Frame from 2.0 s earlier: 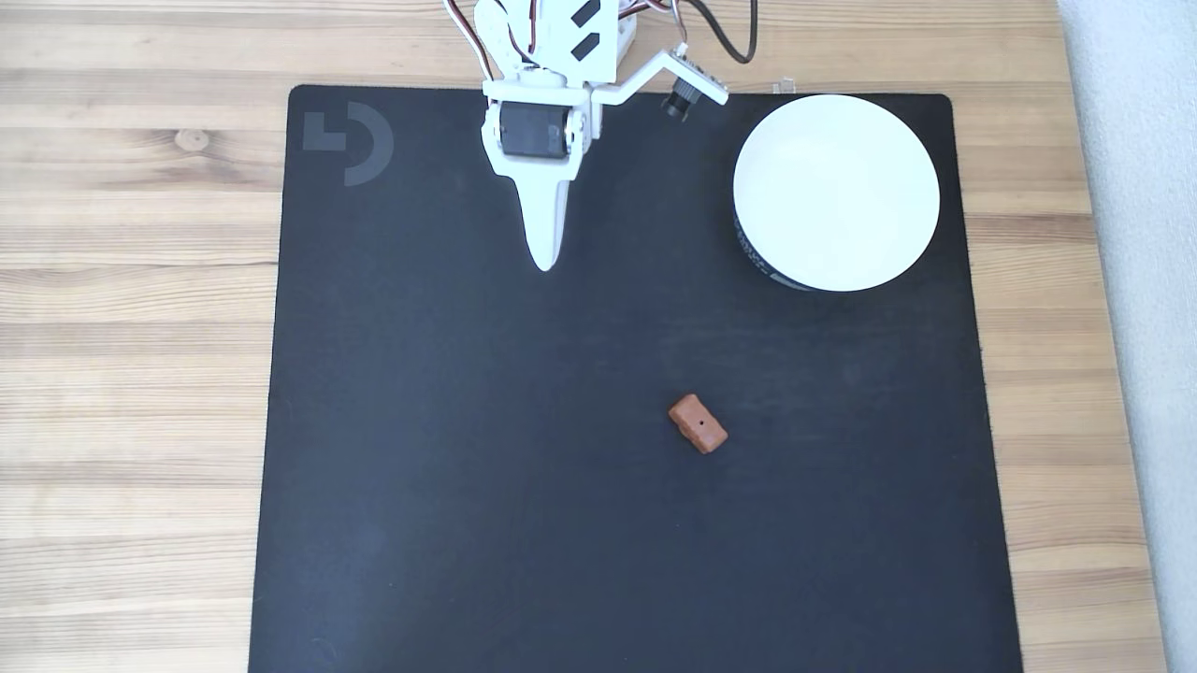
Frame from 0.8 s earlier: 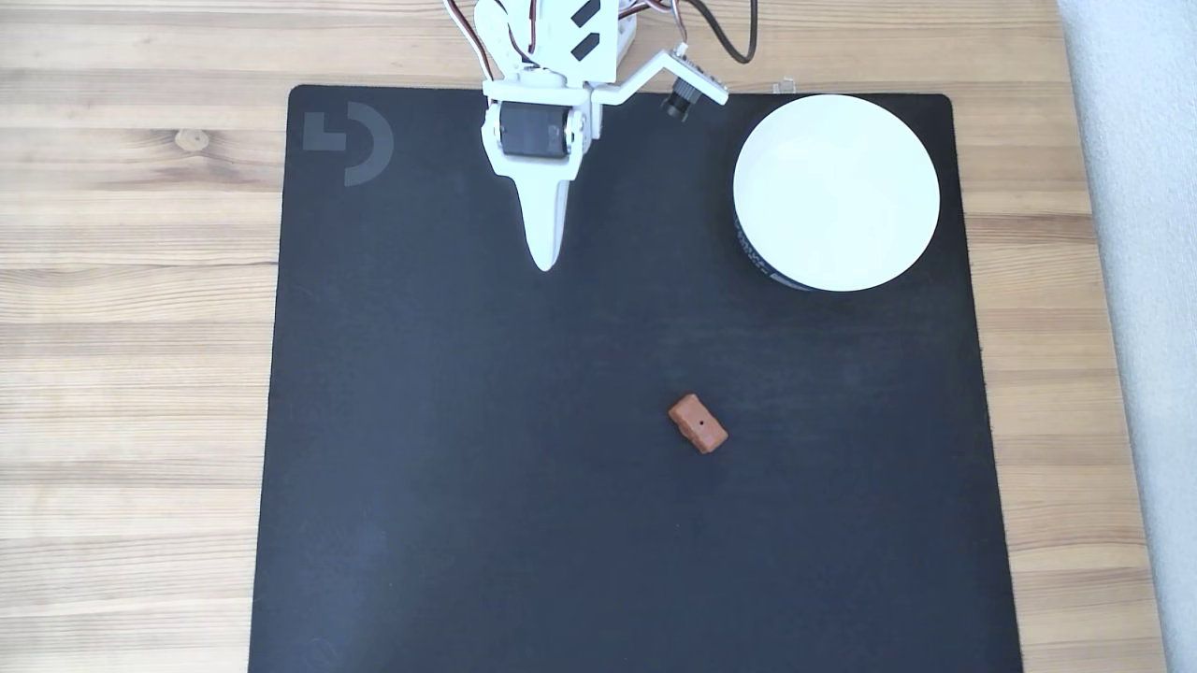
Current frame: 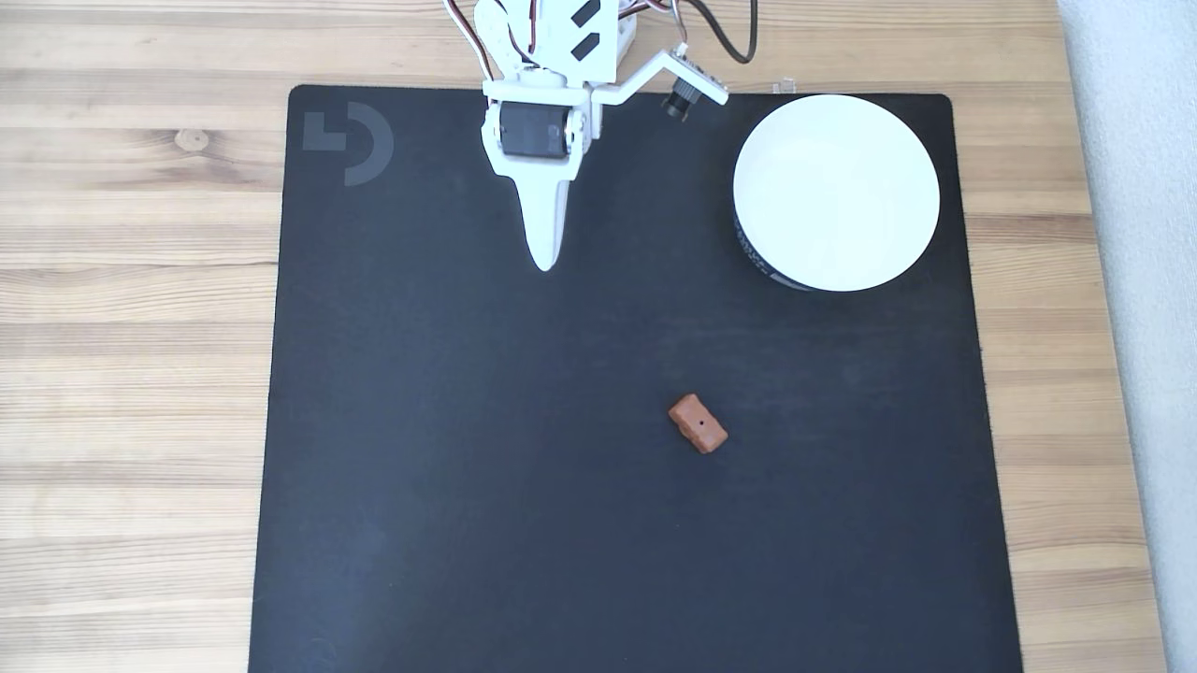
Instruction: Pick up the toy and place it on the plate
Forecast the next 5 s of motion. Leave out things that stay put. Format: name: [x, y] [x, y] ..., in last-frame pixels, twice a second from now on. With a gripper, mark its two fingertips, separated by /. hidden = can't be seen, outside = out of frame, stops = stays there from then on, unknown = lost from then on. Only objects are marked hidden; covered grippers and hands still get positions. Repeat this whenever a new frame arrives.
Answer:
gripper: [546, 268]/[546, 268] [546, 268]/[546, 268] [546, 268]/[546, 268] [546, 268]/[546, 268] [543, 268]/[543, 268] [543, 268]/[543, 268] [562, 260]/[562, 261] [685, 403]/[685, 403] [714, 465]/[714, 465] [742, 415]/[742, 416] [730, 420]/[730, 420]

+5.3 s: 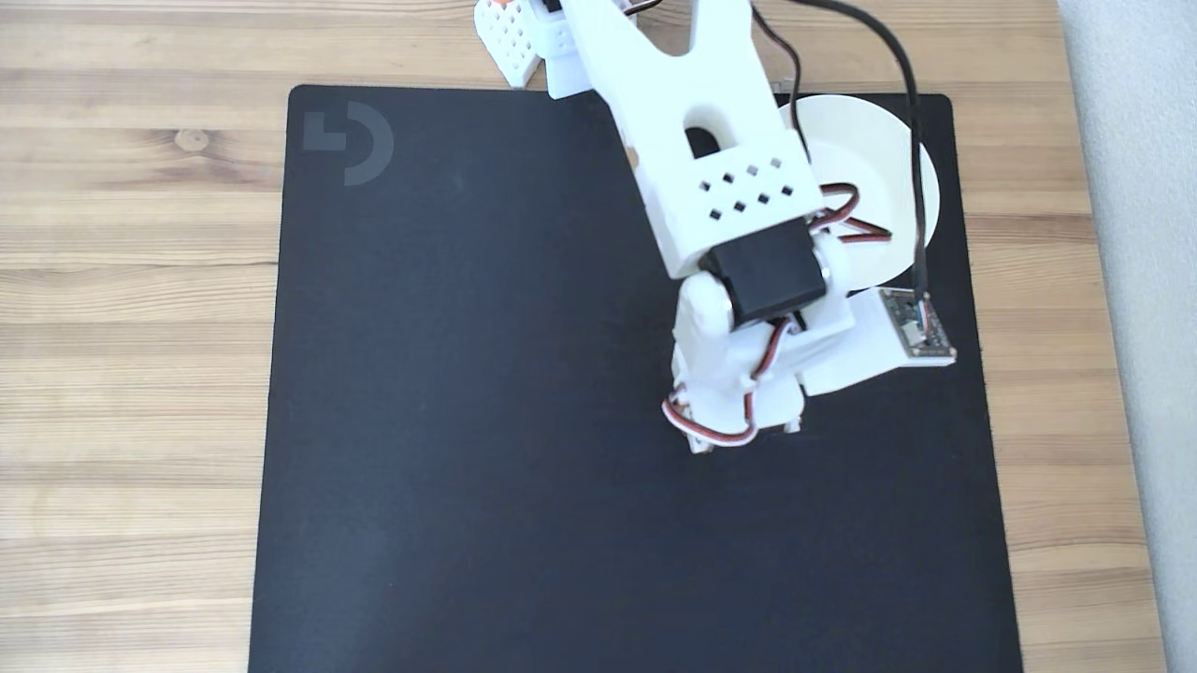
gripper: [717, 423]/[717, 423] [692, 396]/[700, 463] [694, 395]/[703, 464] [696, 388]/[706, 455] [701, 389]/[688, 454] [717, 411]/[666, 457] [732, 421]/[676, 458] [732, 412]/[676, 447] [736, 425]/[682, 459] [725, 429]/[673, 462] [718, 410]/[667, 442]

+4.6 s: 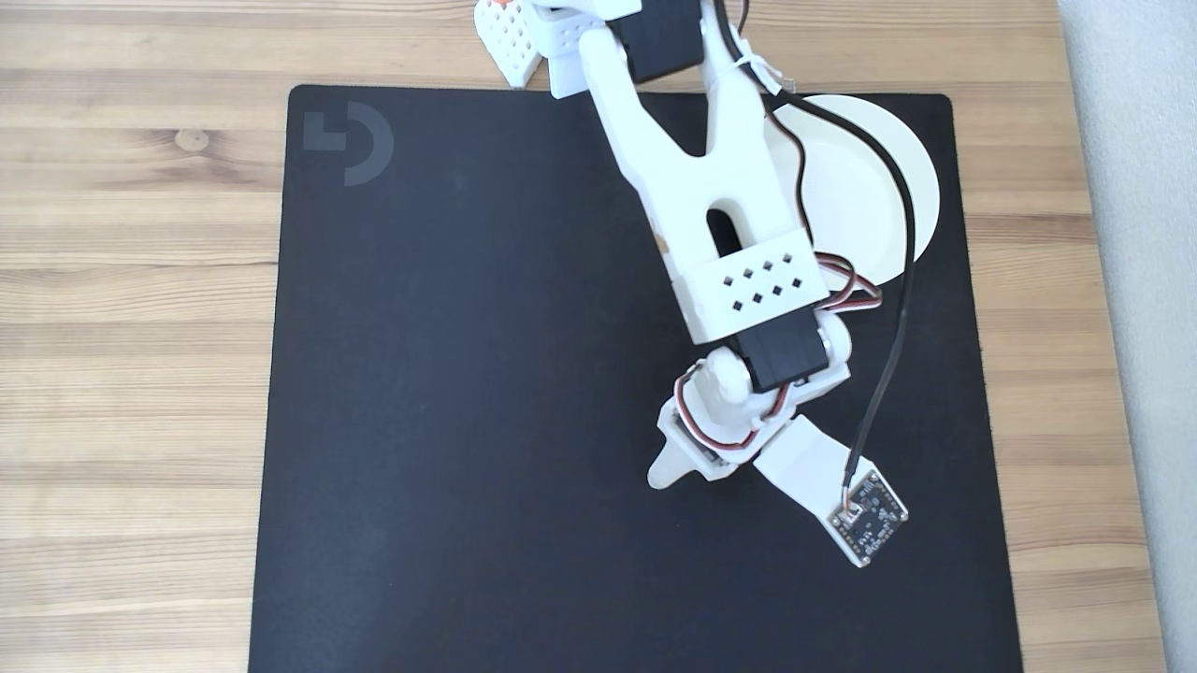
small brown toy block: hidden hidden hidden hidden hidden [954, 279] [913, 238] [846, 171] [825, 174] [815, 196] [806, 218]
gripper: [725, 429]/[673, 462] [718, 409]/[666, 440] [718, 408]/[678, 433] [718, 408]/[711, 412] [799, 419]/[791, 424] [952, 363]/[946, 371] [958, 196]/[953, 204] [841, 162]/[836, 168] [836, 163]/[813, 194] [837, 196]/[835, 198] [549, 301]/[548, 301]

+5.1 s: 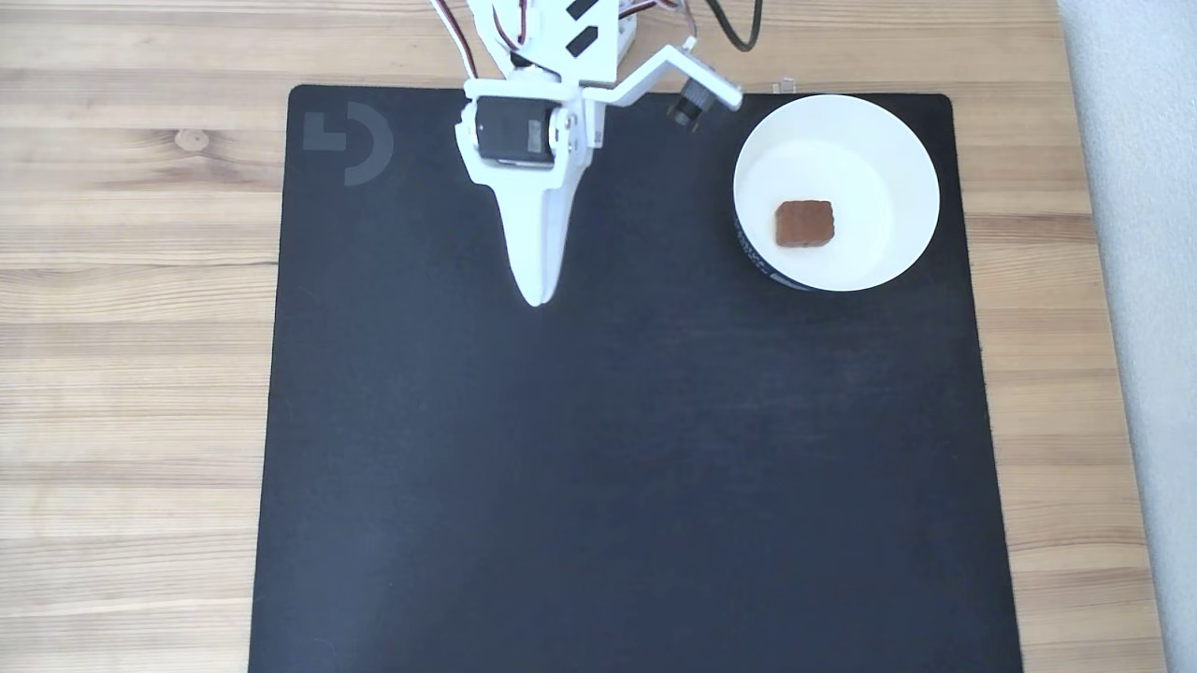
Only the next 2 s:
gripper: [540, 300]/[539, 300] [536, 281]/[535, 281] [537, 268]/[537, 268] stops

